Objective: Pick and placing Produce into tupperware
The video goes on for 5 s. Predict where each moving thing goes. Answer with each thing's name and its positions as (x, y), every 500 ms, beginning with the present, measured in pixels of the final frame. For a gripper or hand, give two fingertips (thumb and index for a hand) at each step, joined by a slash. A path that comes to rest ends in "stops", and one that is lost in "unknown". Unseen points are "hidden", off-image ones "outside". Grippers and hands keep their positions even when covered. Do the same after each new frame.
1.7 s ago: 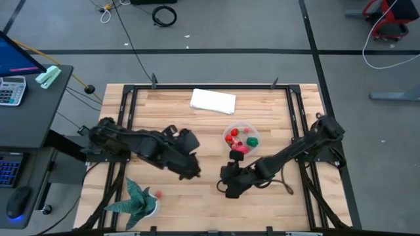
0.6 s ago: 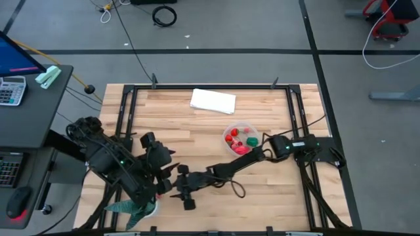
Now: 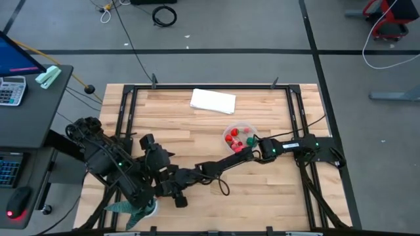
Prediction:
robot's left gripper: (175, 155)/(178, 165) (175, 155)/(178, 165) (175, 156)/(179, 166) (175, 181)/(179, 192) (183, 181)/(188, 189) (182, 188)/(187, 196) (158, 189)/(163, 197) (155, 191)/(159, 200) (158, 195)/(161, 202) (162, 197)/(164, 201) (191, 181)/(191, 183)
robot's right gripper: (163, 197)/(162, 188) (159, 200)/(157, 191) (161, 199)/(159, 191) (198, 191)/(196, 183) (235, 171)/(234, 161) (258, 148)/(263, 139) (262, 137)/(267, 129) (261, 132)/(267, 124) stops

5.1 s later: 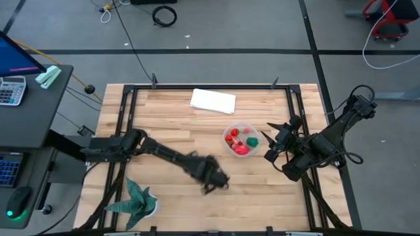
robot's left gripper: (199, 173)/(200, 174) (240, 138)/(240, 139) (237, 138)/(239, 143) (214, 130)/(217, 138) (174, 106)/(180, 116) (141, 121)/(145, 128) (164, 139)/(165, 146) (167, 147)/(167, 155) (168, 147)/(168, 156) (172, 144)/(170, 152) (172, 146)/(170, 153)
robot's right gripper: (261, 131)/(267, 123) (261, 135)/(266, 127) (261, 142)/(266, 135) (262, 141)/(267, 133) (277, 137)/(280, 129) (275, 139)/(278, 131) (275, 136)/(278, 128) (274, 143)/(276, 135) (269, 147)/(272, 139) (253, 175)/(250, 164) (240, 156)/(239, 148)

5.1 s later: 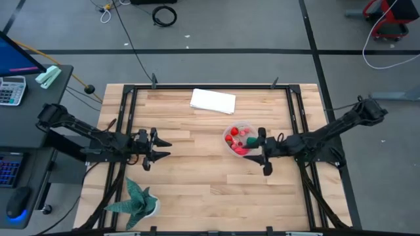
robot's left gripper: (172, 146)/(170, 154) (172, 146)/(171, 154) (172, 143)/(172, 151) (171, 138)/(170, 146) (172, 137)/(170, 144) (172, 133)/(170, 140) (171, 133)/(169, 141) (163, 132)/(159, 140) (164, 129)/(161, 135) stops
robot's right gripper: (242, 157)/(241, 148) (255, 150)/(254, 142) (255, 150)/(254, 142) (255, 150)/(254, 142) (255, 150)/(254, 142) (255, 150)/(254, 142) (255, 150)/(254, 143) (255, 152)/(254, 145) stops

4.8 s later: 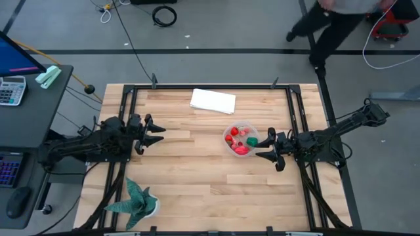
human hand: (331, 7)/(327, 10) (343, 59)/(339, 60) (356, 110)/(352, 110) (378, 164)/(372, 165) outside outside outside outside outside outside (12, 197)/(28, 200)

